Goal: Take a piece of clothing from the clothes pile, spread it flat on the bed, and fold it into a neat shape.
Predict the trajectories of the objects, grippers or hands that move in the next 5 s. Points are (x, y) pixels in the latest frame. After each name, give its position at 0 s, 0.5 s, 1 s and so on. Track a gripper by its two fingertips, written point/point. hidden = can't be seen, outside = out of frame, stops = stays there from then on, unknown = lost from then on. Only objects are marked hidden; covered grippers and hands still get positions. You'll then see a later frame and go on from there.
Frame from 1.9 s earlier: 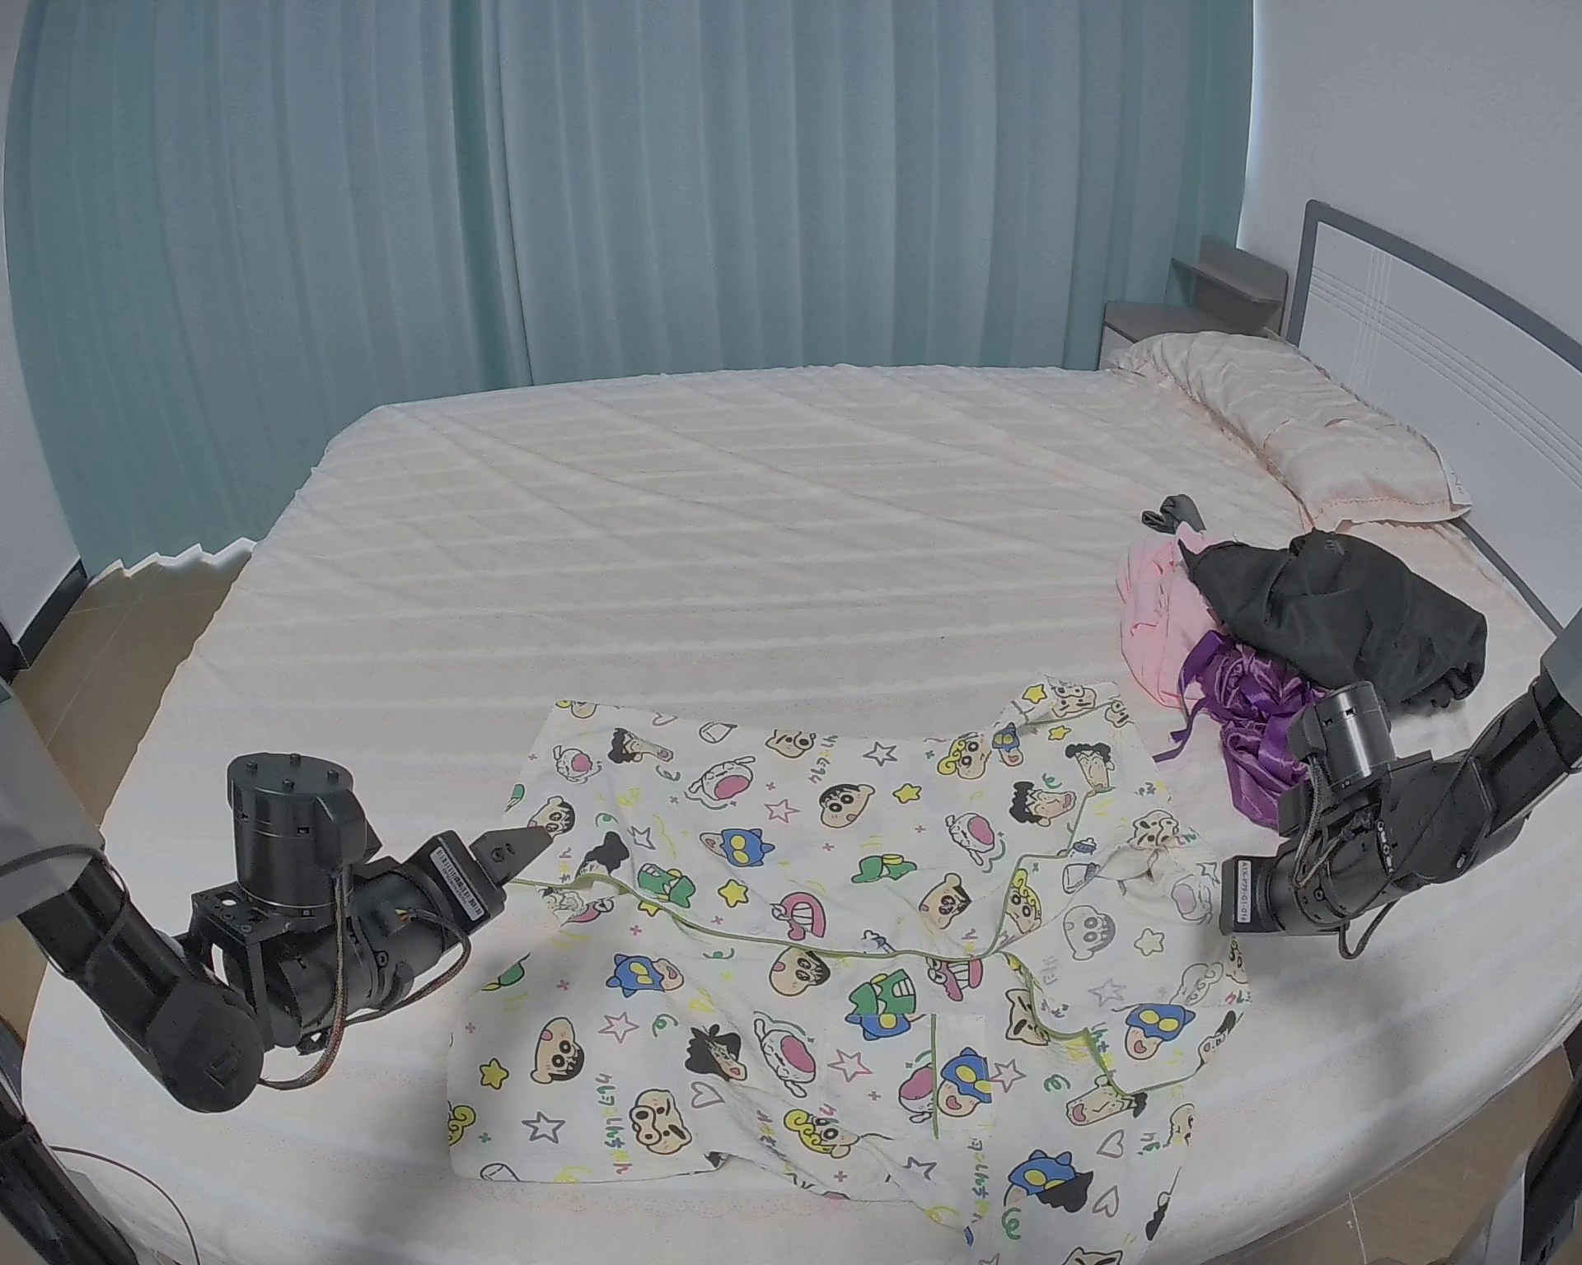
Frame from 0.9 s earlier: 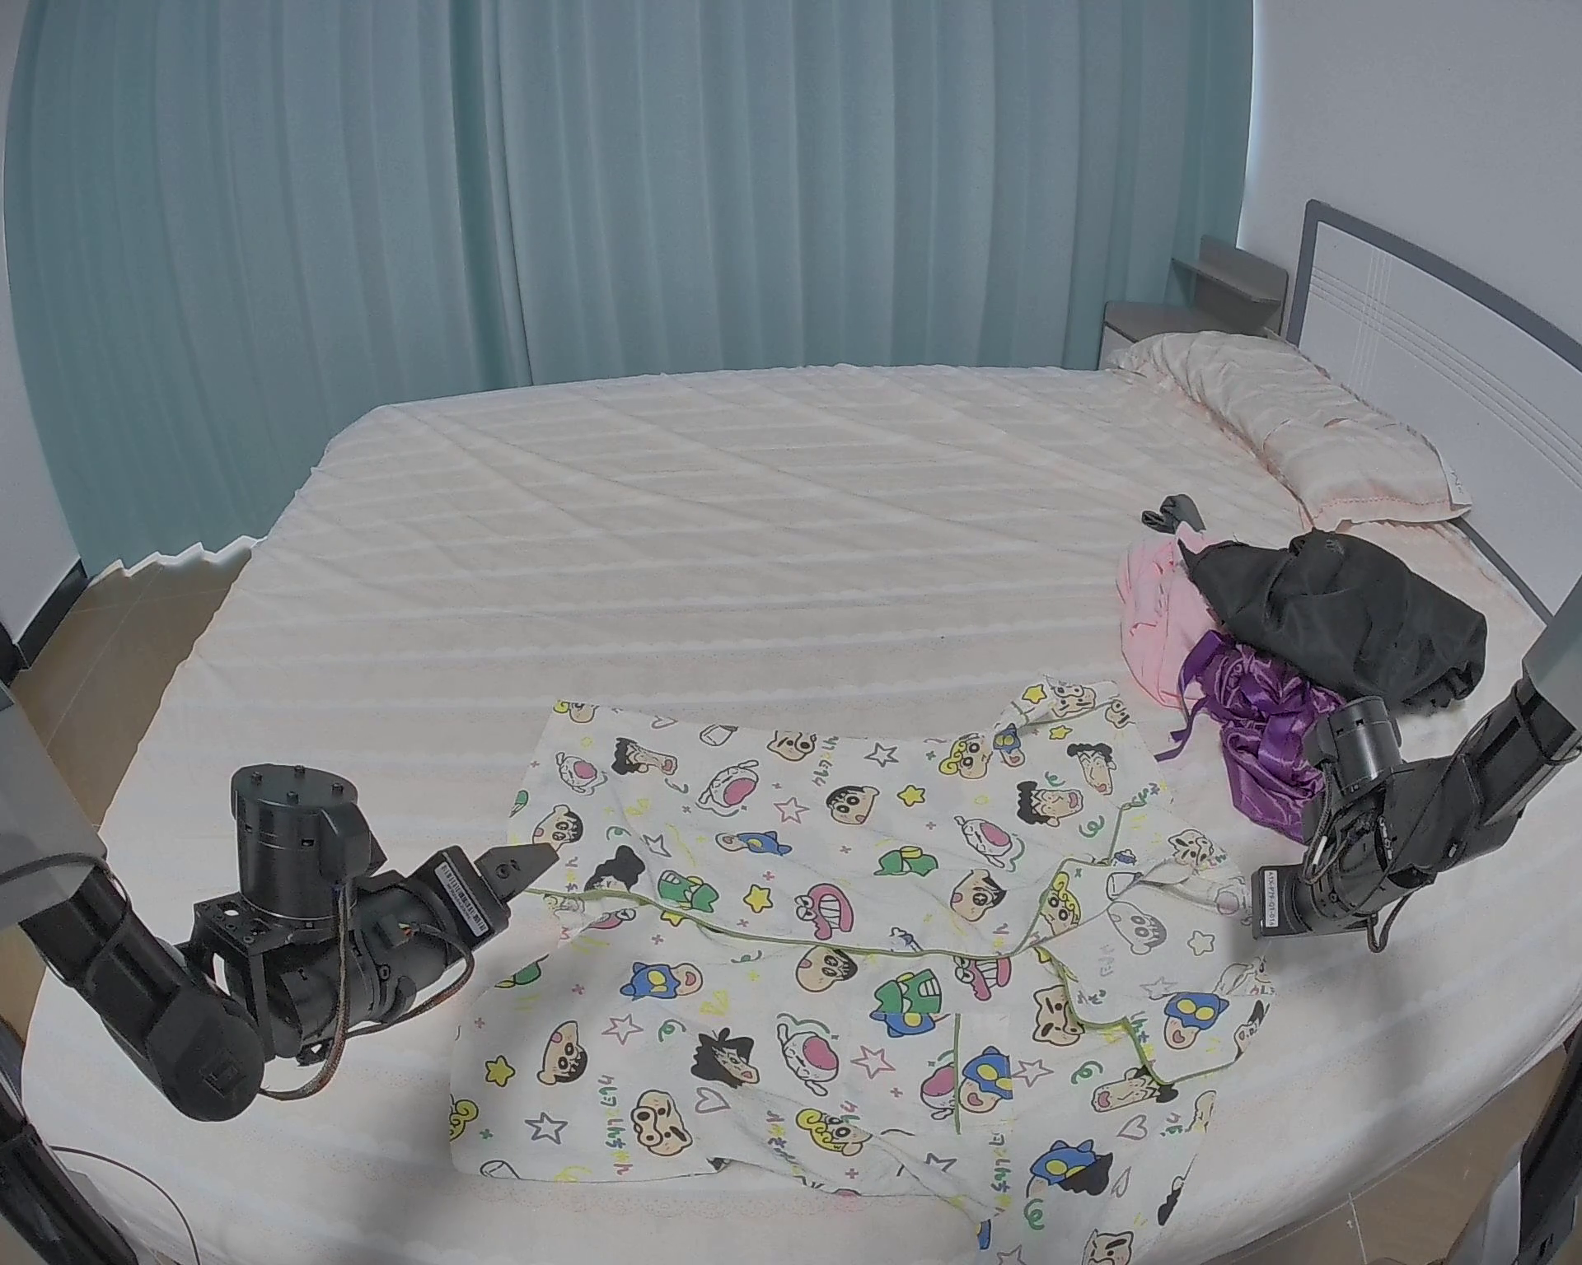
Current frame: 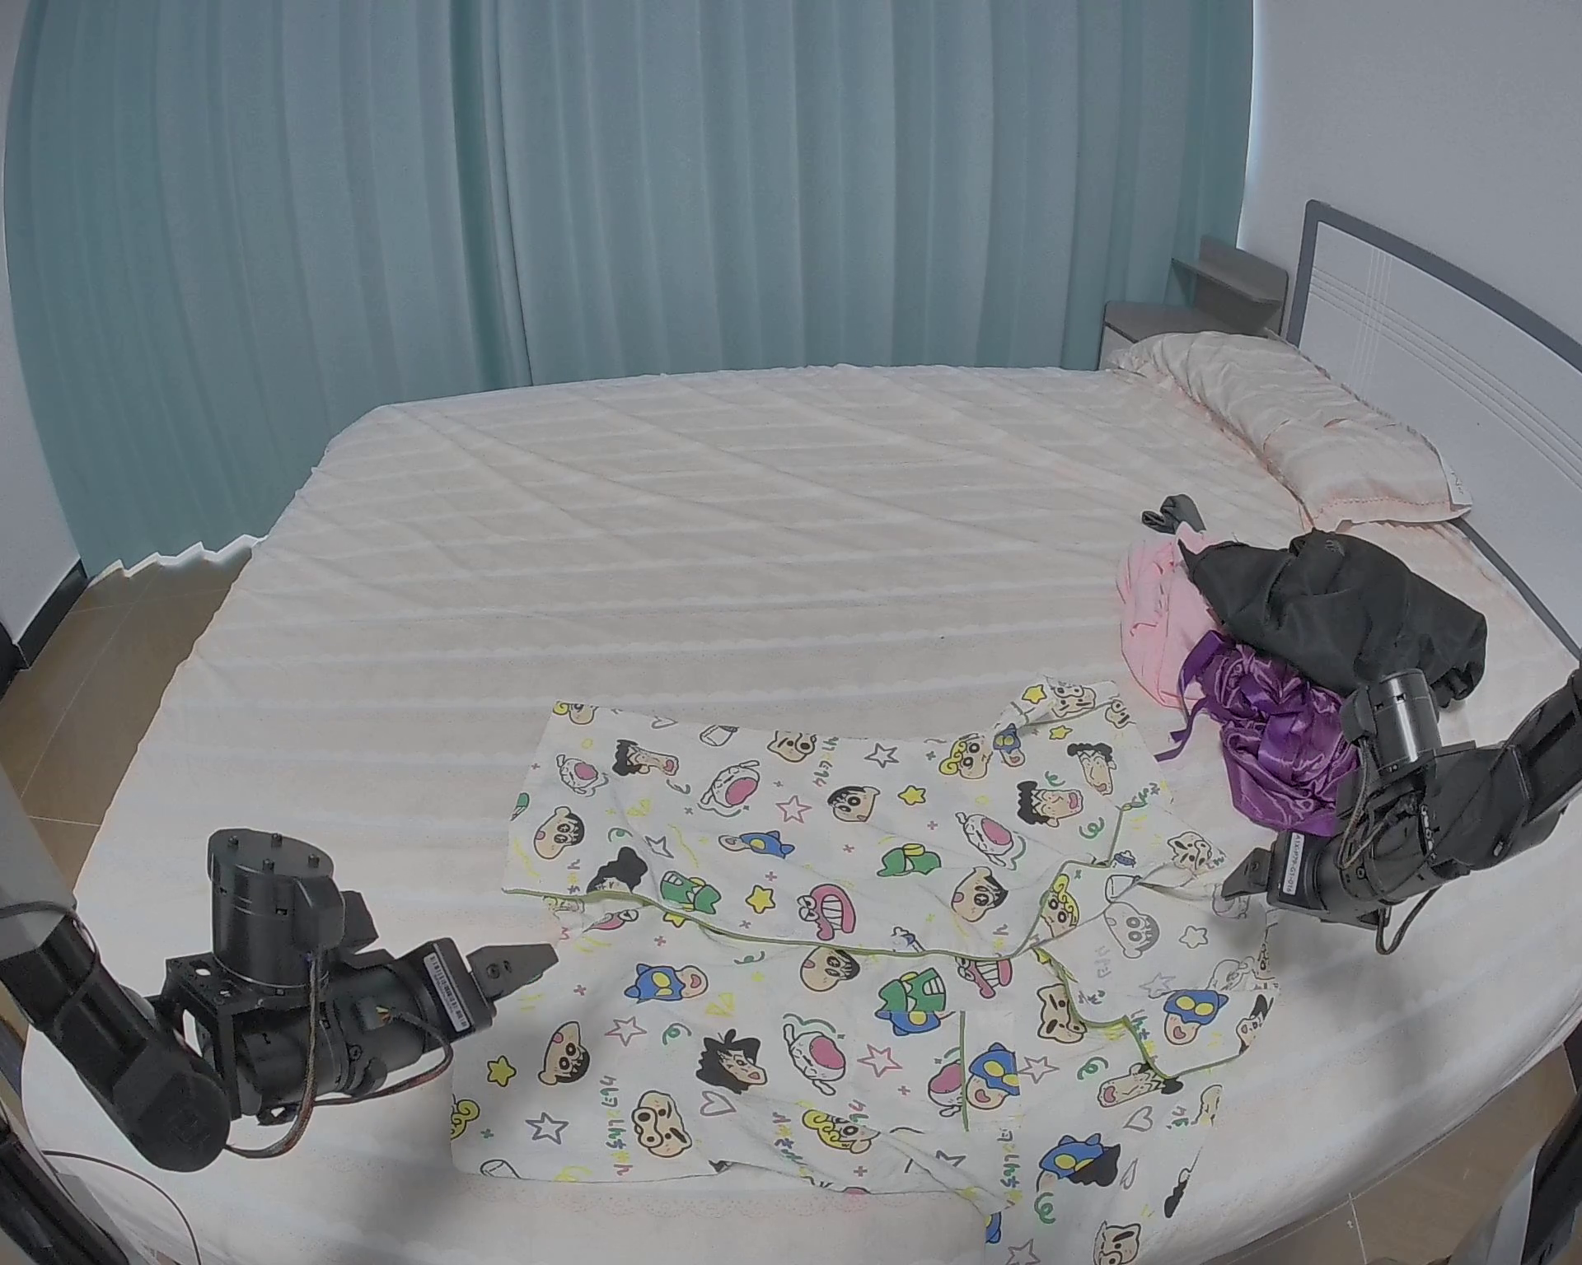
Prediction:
white cartoon-print pajama shirt: (880, 956) (878, 936) (875, 889) (873, 889) (872, 889) stops
robot's left gripper: (452, 999)/(549, 953) (453, 1073)/(544, 1024) (468, 1099)/(561, 1049) (476, 1081)/(567, 1020) (502, 1047)/(515, 1038) (484, 1018)/(490, 1013) (478, 1013)/(483, 1009) (480, 1020)/(486, 1016) stops
robot's right gripper: (1229, 890)/(1322, 913) (1189, 961)/(1286, 987) (1179, 1005)/(1267, 1041) (1163, 1041)/(1250, 1078) (1144, 1051)/(1231, 1084) (1118, 1050)/(1210, 1070) (1160, 1010)/(1165, 1011) (1167, 924)/(1172, 925) (1164, 940)/(1248, 962) (1185, 1011)/(1264, 1029) (1122, 1096)/(1209, 1096)

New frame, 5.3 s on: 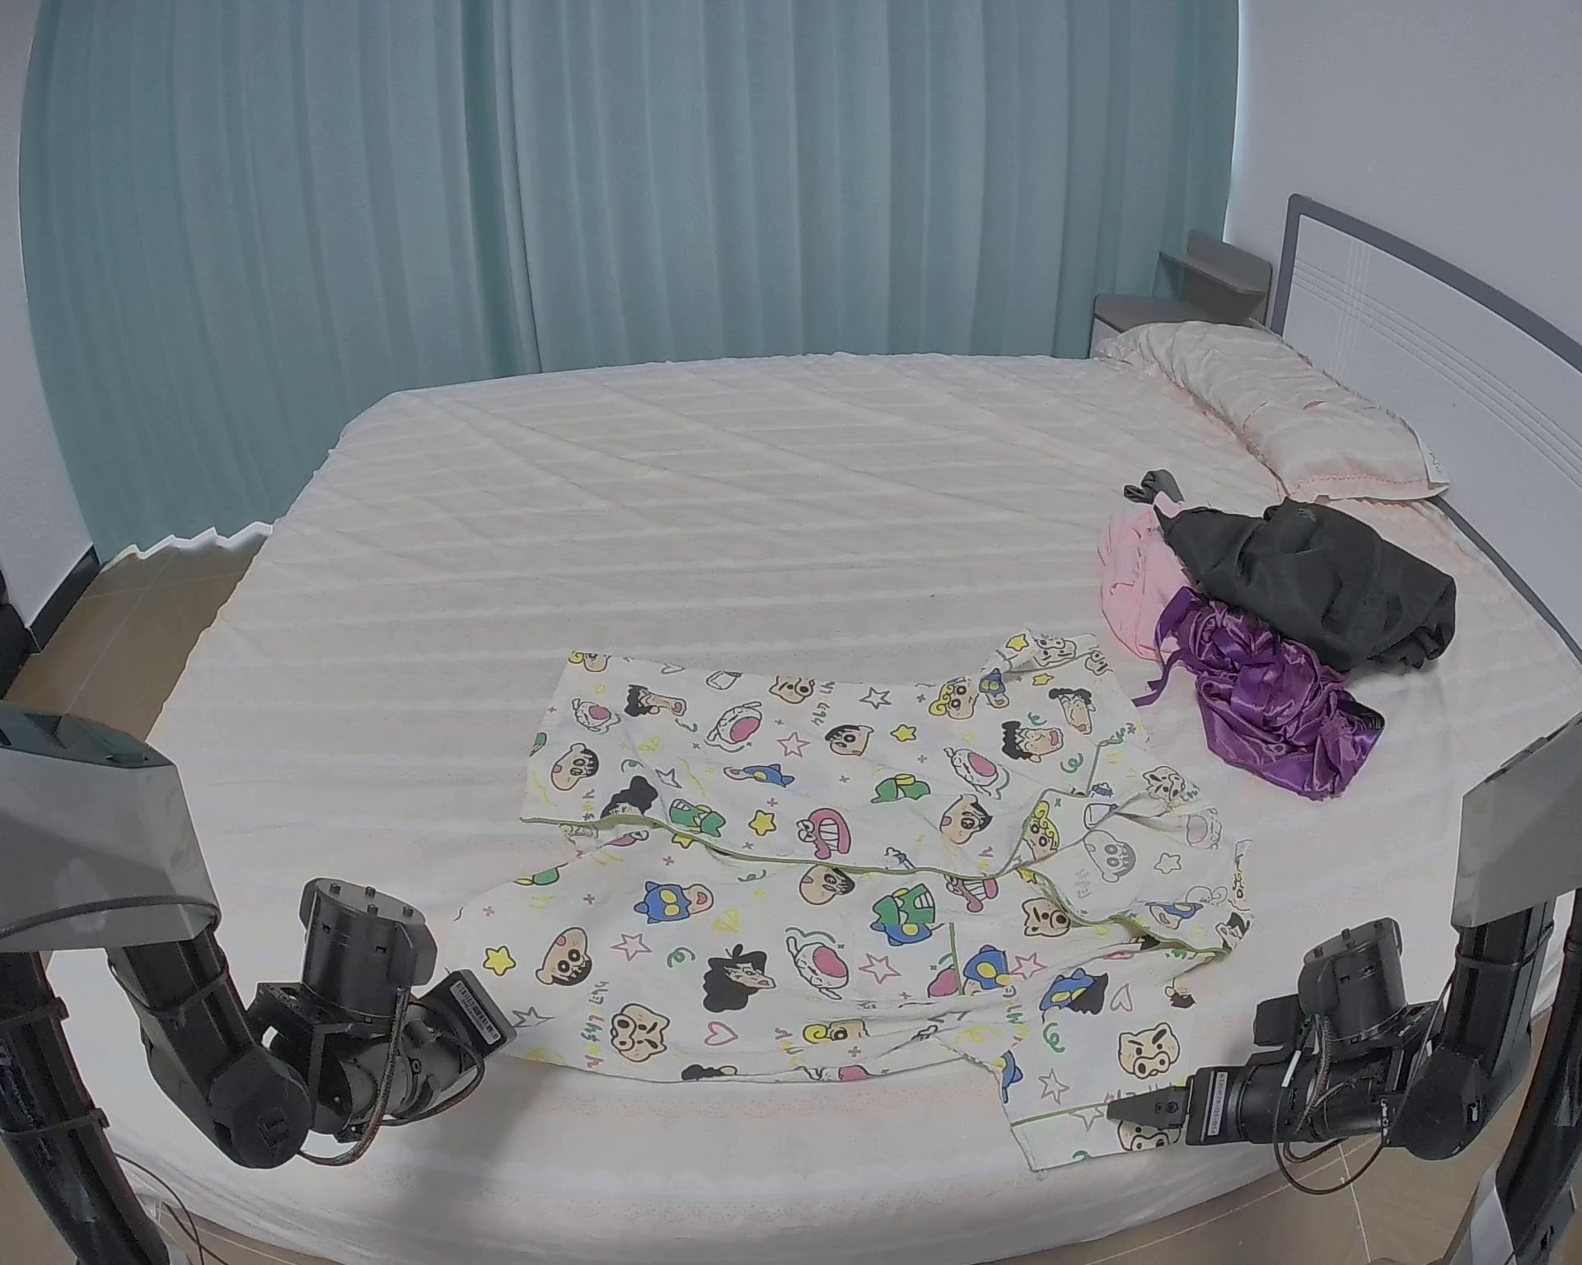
white cartoon-print pajama shirt: (865, 880) (867, 882) (870, 904) (872, 927) (869, 935) stops
robot's left gripper: (488, 1026)/(493, 1022) (486, 1031)/(492, 1027) (488, 1076)/(494, 1073) (487, 1157)/(494, 1156) (490, 1198)/(498, 1198) (429, 1197)/(547, 1179) (388, 1095)/(494, 1059) (418, 1014)/(512, 983) (454, 1009)/(546, 983) (480, 1016)/(545, 998) (506, 1018)/(512, 1018)
robot's right gripper: (1115, 1108)/(1203, 1107) (1154, 1098)/(1159, 1099) (1198, 1132)/(1204, 1131) (1242, 1143)/(1248, 1142) (1257, 1155)/(1263, 1154) (1219, 1160)/(1308, 1140) (1232, 1090)/(1315, 1089) (1228, 1075)/(1307, 1080) (1219, 1091)/(1298, 1093) (1213, 1103)/(1292, 1102) (1214, 1105)/(1293, 1105)

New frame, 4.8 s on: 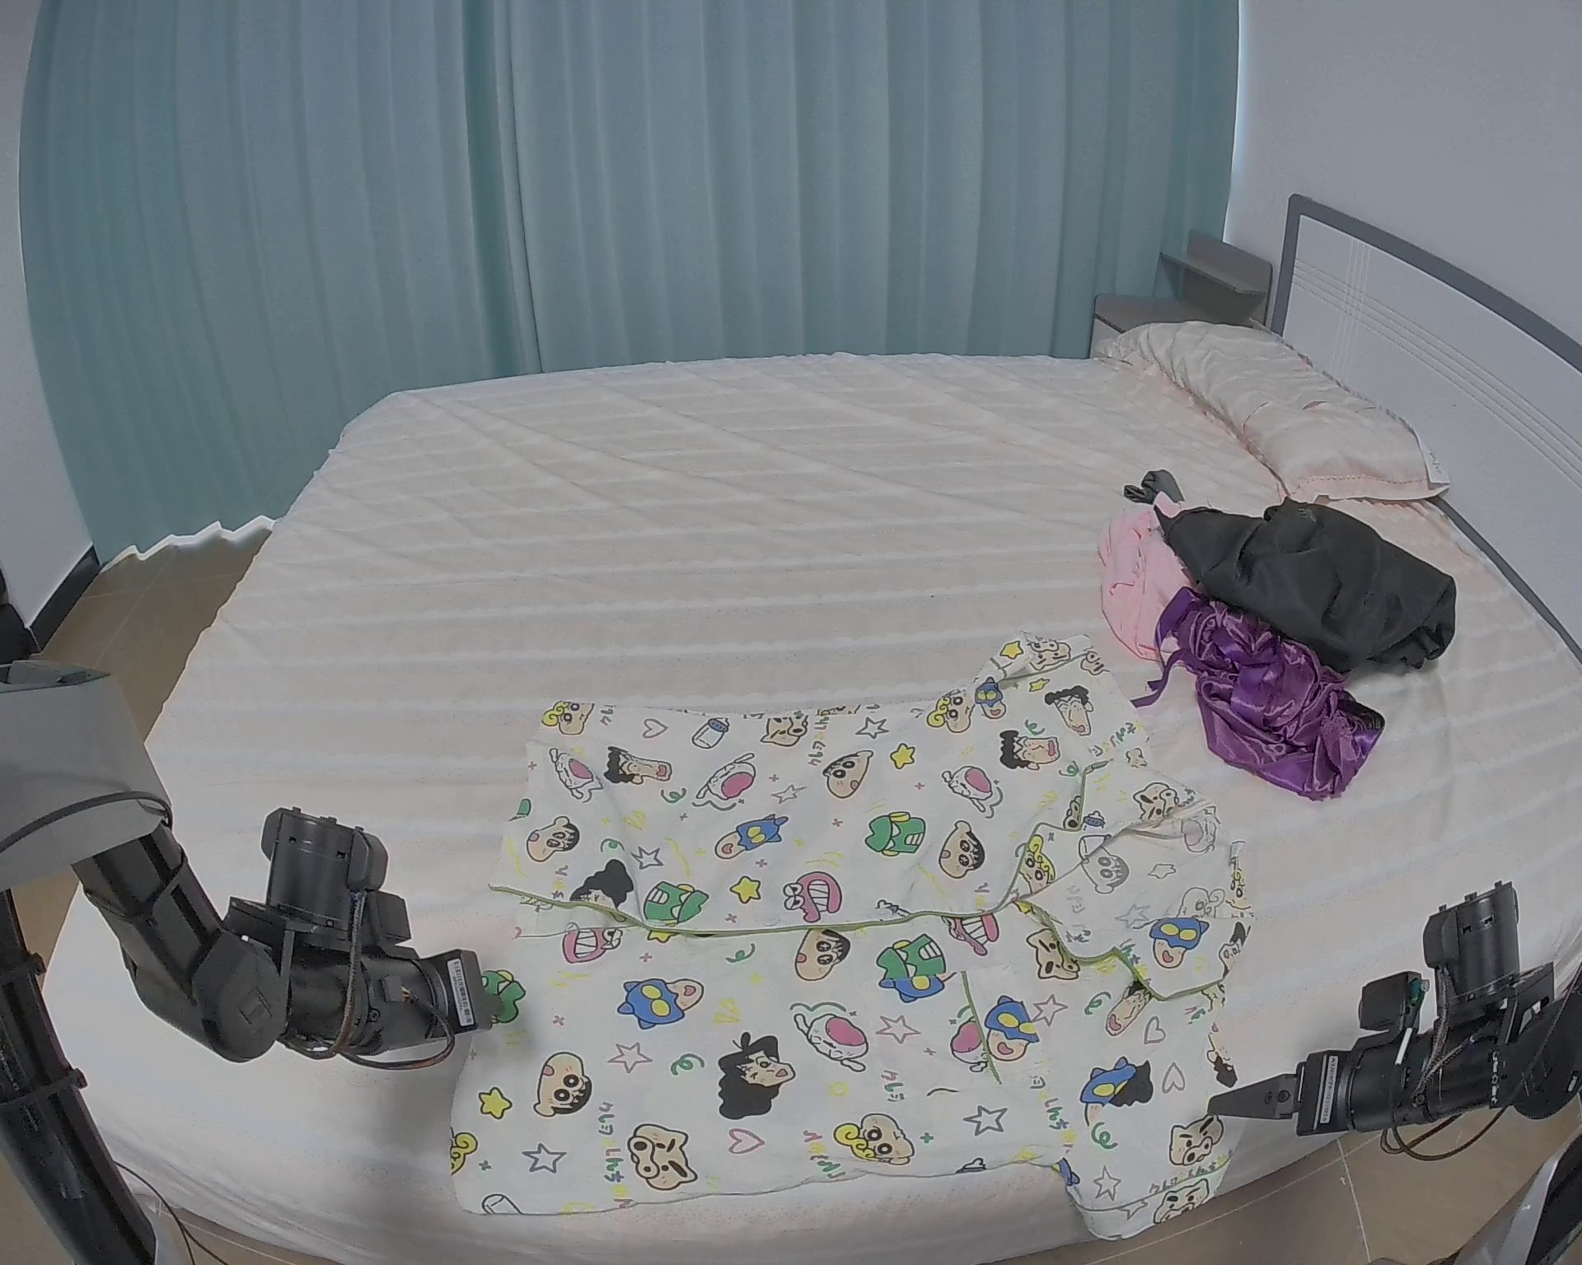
robot's left gripper: (495, 1007)/(501, 1006) (554, 1036)/(561, 1036) (638, 1077)/(646, 1078) (611, 1099)/(748, 1123) (660, 1125)/(803, 1155) (666, 1141)/(811, 1169) (551, 1084)/(668, 1037) (553, 1084)/(648, 1010) (574, 1066)/(647, 1004) (583, 1021)/(588, 1017) (506, 961)/(512, 958)

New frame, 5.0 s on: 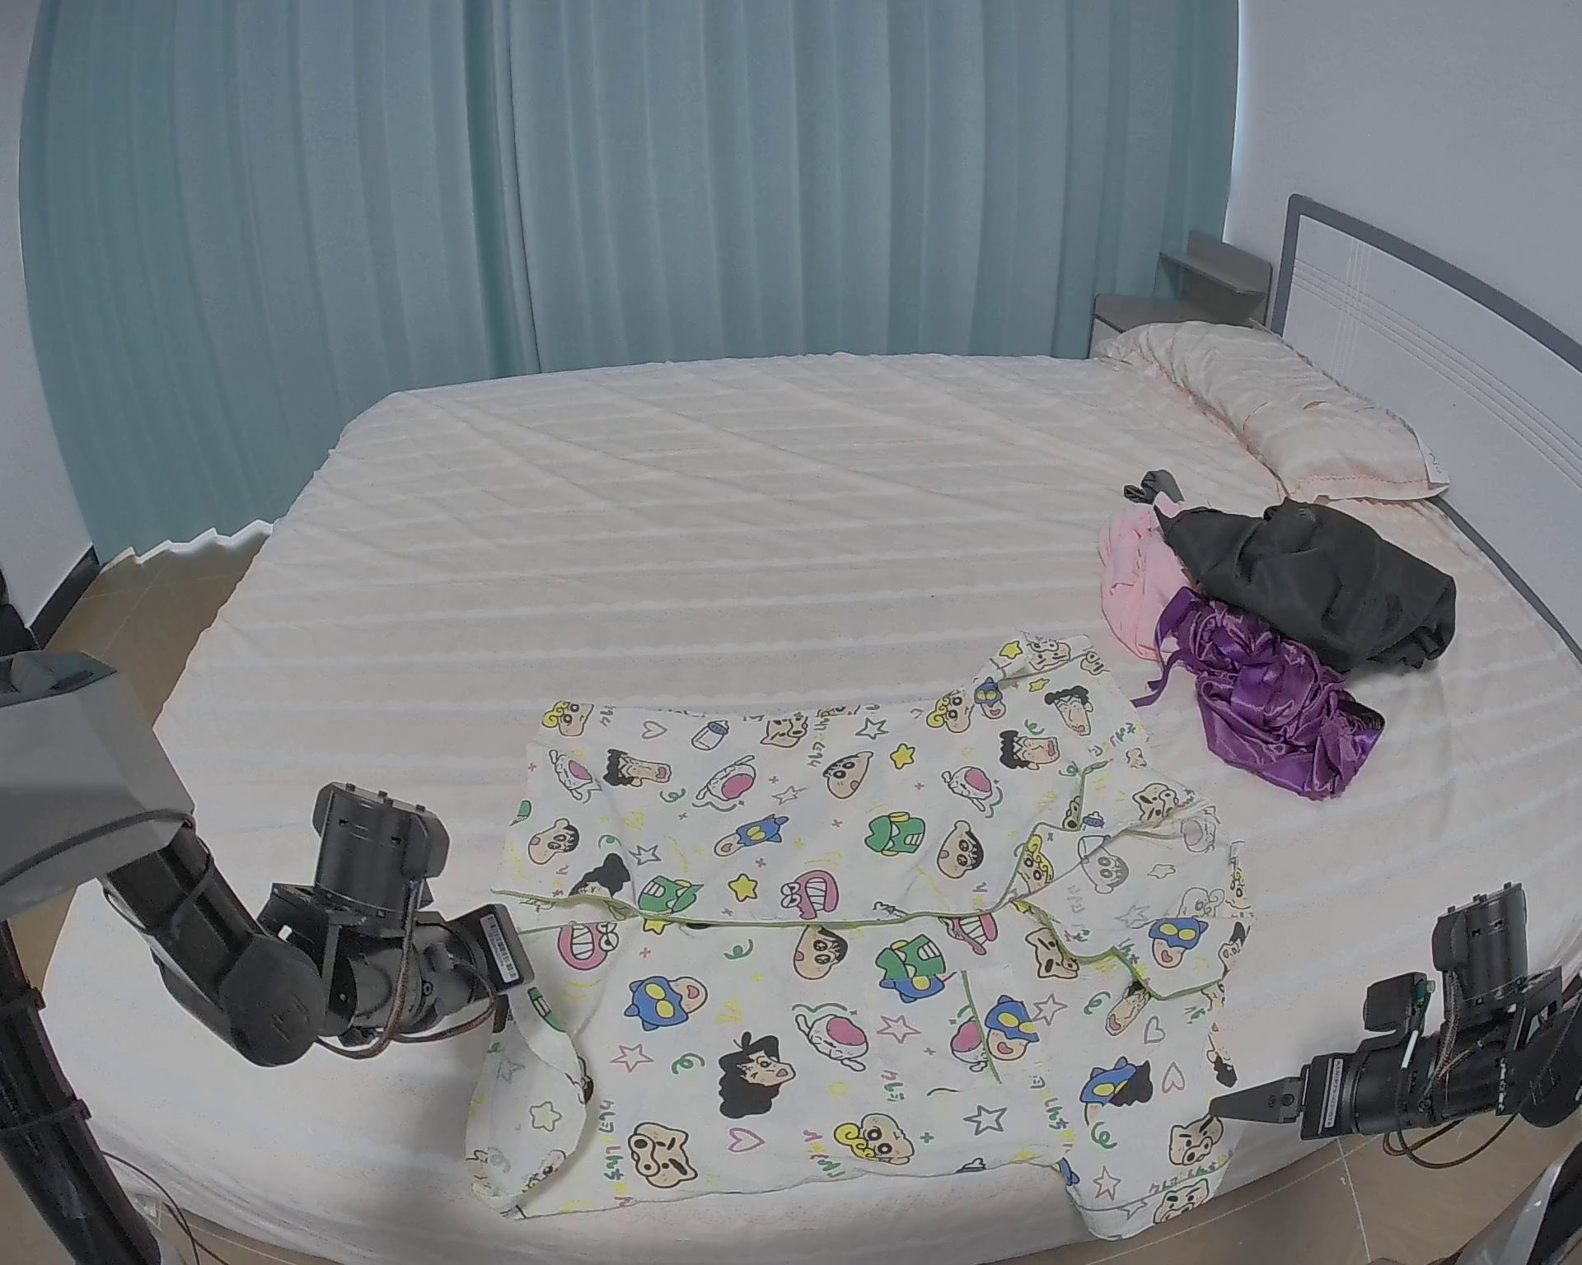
robot's left gripper: (506, 961)/(512, 958) (503, 937)/(509, 935) (457, 932)/(520, 919) (407, 912)/(497, 878) (458, 873)/(533, 811) (477, 882)/(553, 826) (508, 885)/(513, 881) (492, 895)/(497, 892) (468, 895)/(473, 891) (424, 922)/(504, 872) (420, 980)/(495, 909)
robot's right gripper: (1215, 1105)/(1293, 1102) (1215, 1105)/(1293, 1102) (1215, 1105)/(1293, 1102) (1215, 1104)/(1293, 1102) (1211, 1109)/(1290, 1105) (1205, 1118)/(1285, 1112) (1204, 1118)/(1283, 1113) (1205, 1116)/(1284, 1110) (1205, 1114)/(1284, 1108) (1217, 1087)/(1293, 1090) (1240, 1011)/(1308, 1034)

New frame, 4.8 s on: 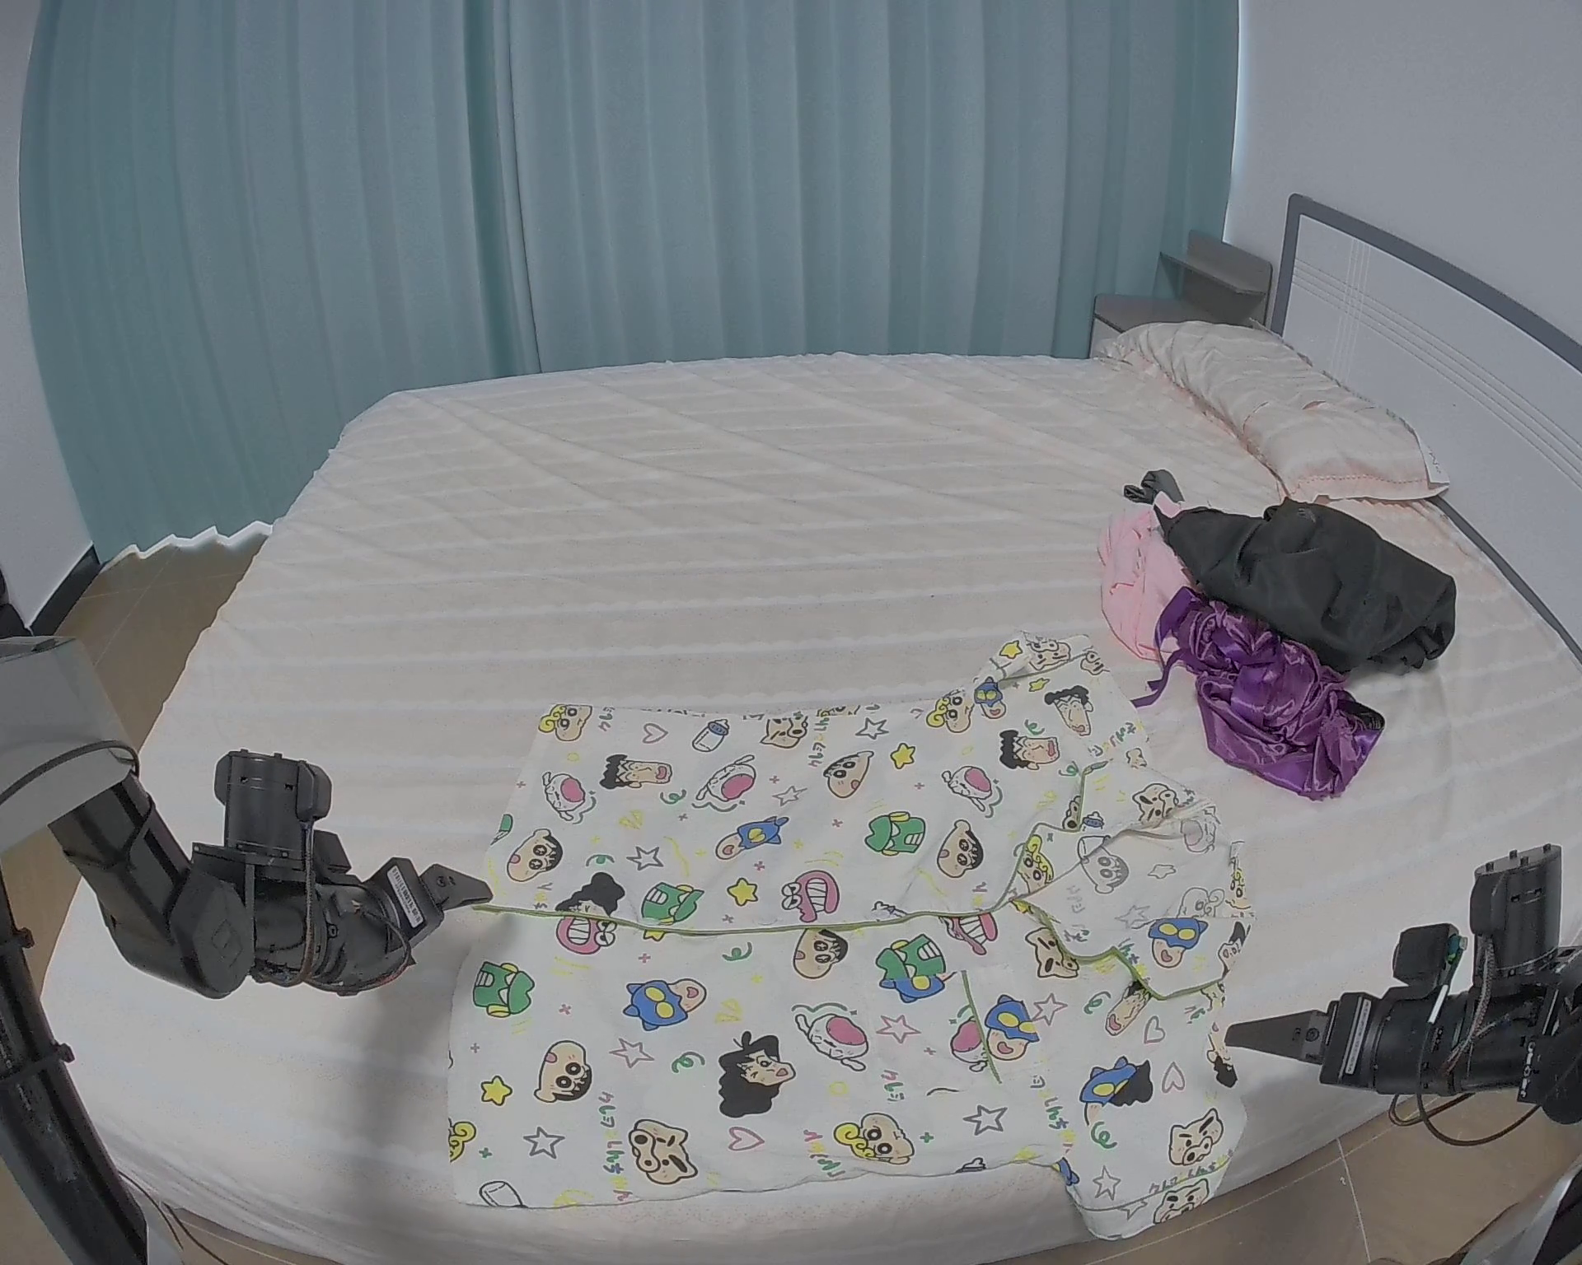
white cartoon-print pajama shirt: (858, 941) (818, 937) (781, 932) (756, 925) (745, 945) (743, 988) (742, 1017) (742, 1020) (742, 1024) (730, 1031) (727, 1033)
robot's left gripper: (411, 956)/(488, 896) (443, 1003)/(517, 925) (461, 1014)/(536, 934) (459, 1011)/(532, 929) (454, 1012)/(526, 930) (454, 1004)/(521, 917) (453, 1008)/(518, 922) (451, 1018)/(517, 933) (451, 1024)/(516, 938) stops
robot's right gripper: (1231, 1035)/(1302, 1052) (1252, 964)/(1312, 1006) (1226, 818)/(1282, 889) (1110, 800)/(1189, 858) (1066, 770)/(1143, 832) (1005, 702)/(1074, 784) (951, 677)/(1021, 758) (905, 674)/(982, 744) (915, 715)/(998, 770) (903, 708)/(983, 768) (867, 688)/(944, 749)

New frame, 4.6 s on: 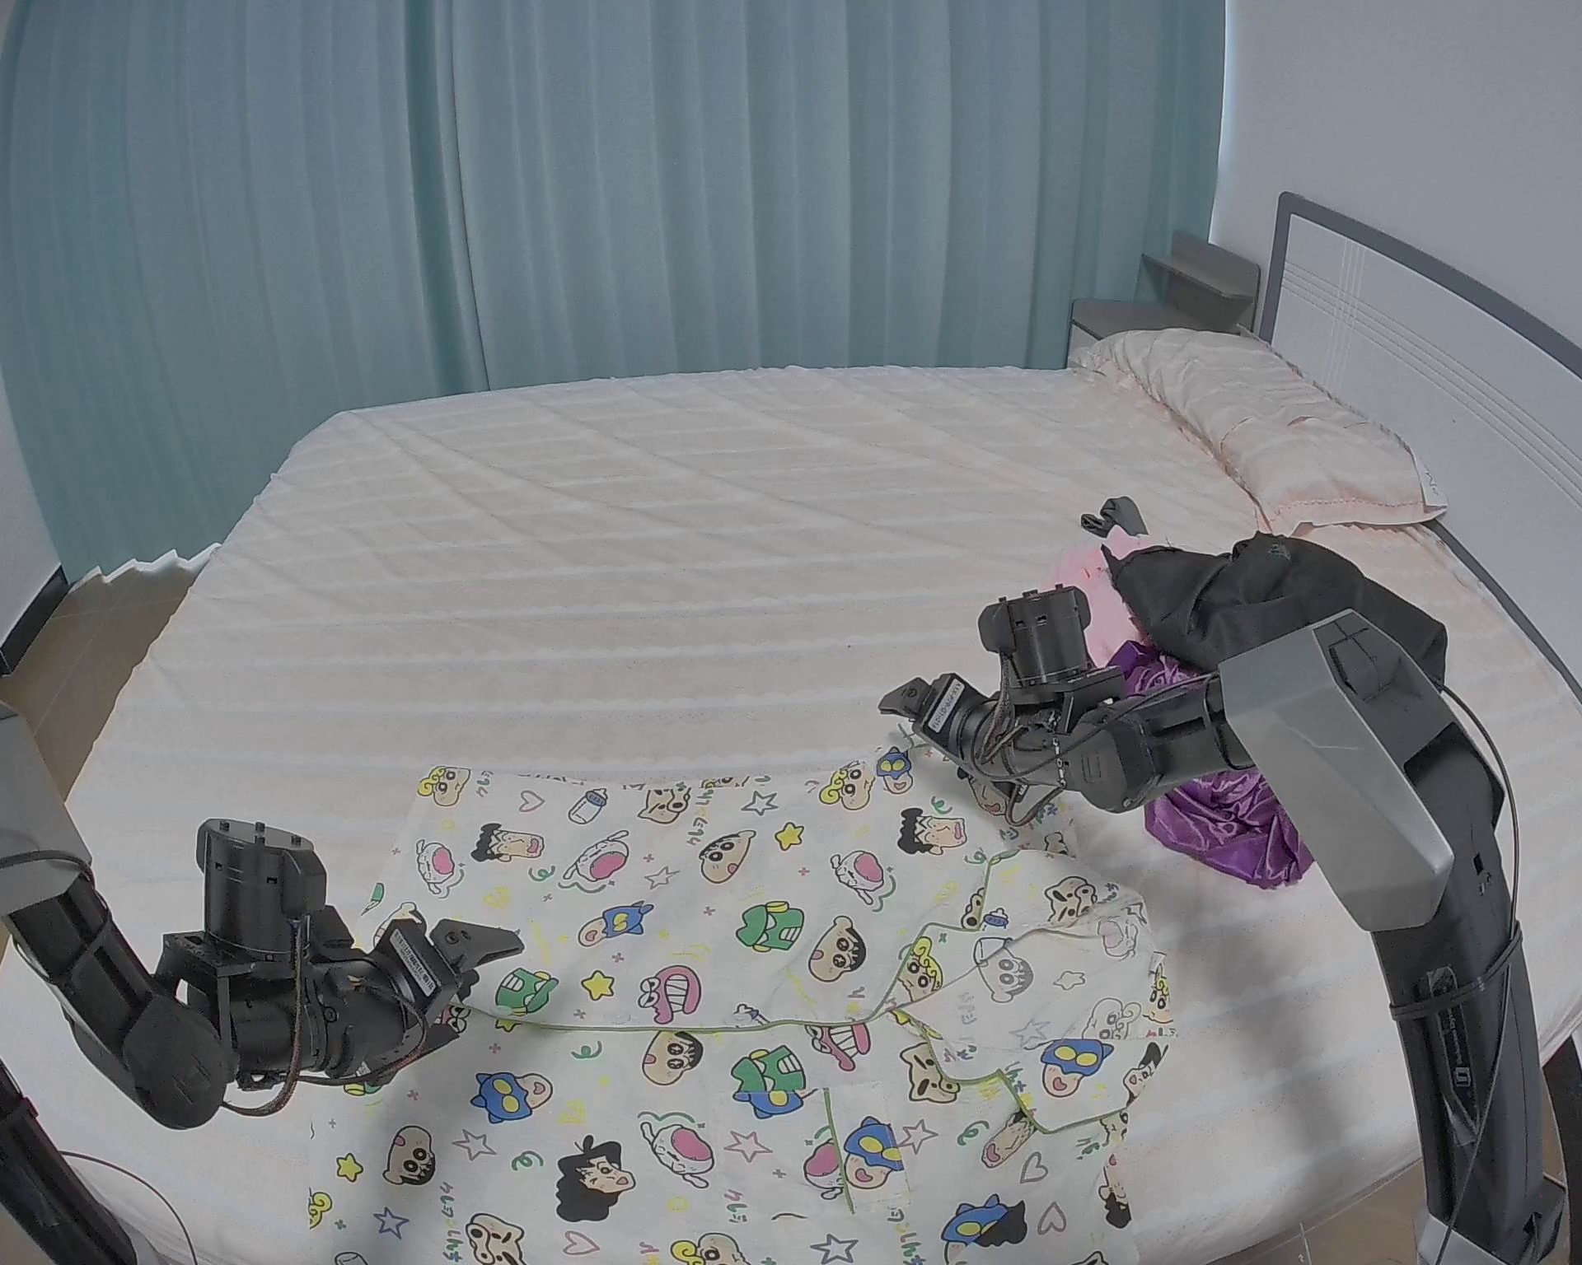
white cartoon-print pajama shirt: (727, 1033) (727, 1033) (727, 1033) (727, 1033) (727, 1033) (727, 1033) (727, 1033) (734, 1025) (734, 1025) (735, 1006) (739, 939)
robot's left gripper: (451, 1030)/(517, 945) (451, 1031)/(517, 947) (451, 1032)/(517, 947) (450, 1030)/(515, 946) (450, 1033)/(515, 949) (452, 1038)/(517, 955) (453, 1040)/(519, 957) (454, 1041)/(520, 959) (453, 1041)/(519, 959) (455, 1050)/(521, 970) (427, 1091)/(496, 1016)
robot's right gripper: (897, 704)/(976, 764) (866, 689)/(943, 750) (855, 644)/(922, 710) (832, 633)/(902, 697) (890, 651)/(974, 696) (986, 684)/(1067, 723) (995, 730)/(1032, 746) (1043, 716)/(1048, 718) (1004, 686)/(1081, 726) (1050, 743)/(1134, 785) (1132, 878)/(1210, 930)

